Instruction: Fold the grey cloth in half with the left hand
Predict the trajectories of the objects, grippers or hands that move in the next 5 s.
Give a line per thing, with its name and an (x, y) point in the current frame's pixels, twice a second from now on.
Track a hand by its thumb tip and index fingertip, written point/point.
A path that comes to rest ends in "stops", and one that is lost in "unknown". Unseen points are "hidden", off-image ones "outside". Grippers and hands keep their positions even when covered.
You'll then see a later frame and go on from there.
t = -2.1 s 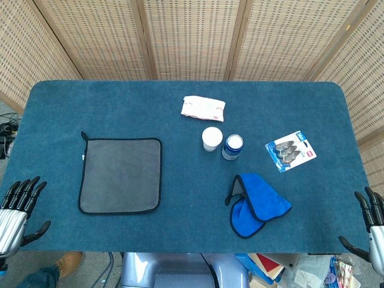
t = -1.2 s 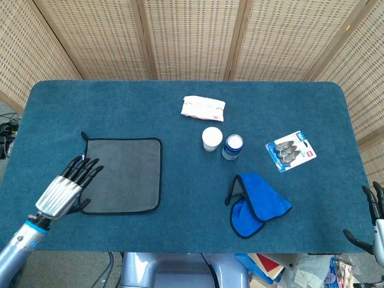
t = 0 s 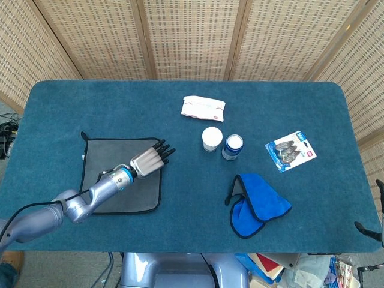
grey cloth with green underside: (121, 175) (121, 175) (121, 175) (121, 175) (120, 175) (119, 175) (113, 176) (108, 175) (103, 175) stops
left robot hand: (158, 169)/(167, 161) (163, 170)/(171, 167) (162, 171)/(168, 169) (160, 169)/(166, 168) (160, 170)/(165, 168) (154, 168)/(159, 166) (136, 165)/(142, 163) (113, 168)/(119, 165) (95, 169)/(101, 166) (88, 168)/(93, 165) (88, 170)/(97, 164)
right robot hand: (355, 223)/(377, 180) (358, 223)/(381, 181) (359, 223)/(382, 181) (359, 223)/(382, 181) (359, 223)/(381, 181) (357, 224)/(380, 182) (355, 225)/(377, 183) (354, 226)/(374, 183) (352, 227)/(372, 184) stops

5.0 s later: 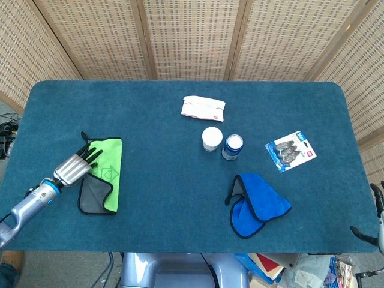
left robot hand: (88, 170)/(97, 164) (87, 183)/(108, 162) (104, 189)/(120, 173) (109, 190)/(123, 178) (103, 193)/(118, 178) (109, 191)/(120, 180) (109, 189)/(119, 181) (108, 188)/(118, 181) (107, 188)/(116, 181) (103, 188)/(111, 181) (91, 193)/(99, 186)

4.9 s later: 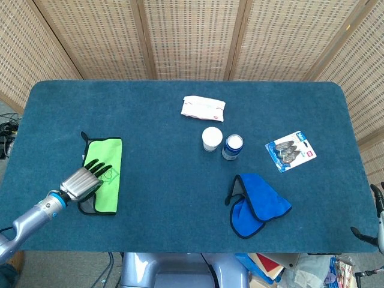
left robot hand: (95, 190)/(103, 182) (82, 201)/(89, 195) (76, 204)/(88, 188) (76, 193)/(94, 165) (86, 162)/(92, 144) (87, 152)/(90, 135) (88, 150)/(89, 136) (90, 150)/(91, 138) (91, 150)/(91, 140) (86, 147)/(86, 136) (85, 146)/(86, 120)

